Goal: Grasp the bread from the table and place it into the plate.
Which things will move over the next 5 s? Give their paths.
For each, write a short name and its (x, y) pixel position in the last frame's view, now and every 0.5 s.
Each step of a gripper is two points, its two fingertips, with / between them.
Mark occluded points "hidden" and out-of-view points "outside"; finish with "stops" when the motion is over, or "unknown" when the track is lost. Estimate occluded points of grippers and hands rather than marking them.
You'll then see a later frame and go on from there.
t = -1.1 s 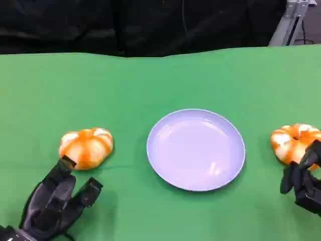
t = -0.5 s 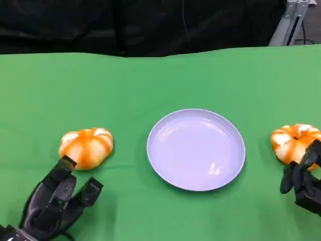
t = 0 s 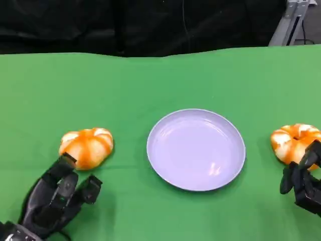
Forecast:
orange and white bread roll: (86, 148) (86, 148) (86, 148) (86, 148) (86, 148) (87, 147) (98, 136) (130, 108) (171, 115) (196, 130) (194, 144)
left gripper: (93, 194)/(73, 161) (106, 185)/(99, 144) (110, 176)/(108, 131) (106, 173)/(105, 131) (102, 169)/(102, 131) (101, 163)/(102, 132) (109, 150)/(114, 129) (139, 125)/(142, 103) (177, 132)/(184, 111) (198, 143)/(211, 121) (188, 150)/(211, 119)

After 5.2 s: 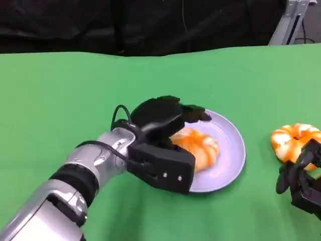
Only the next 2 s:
left gripper: (185, 152)/(211, 119) (187, 127)/(206, 109) (149, 166)/(152, 142) (99, 219)/(90, 171) (85, 219)/(71, 181)

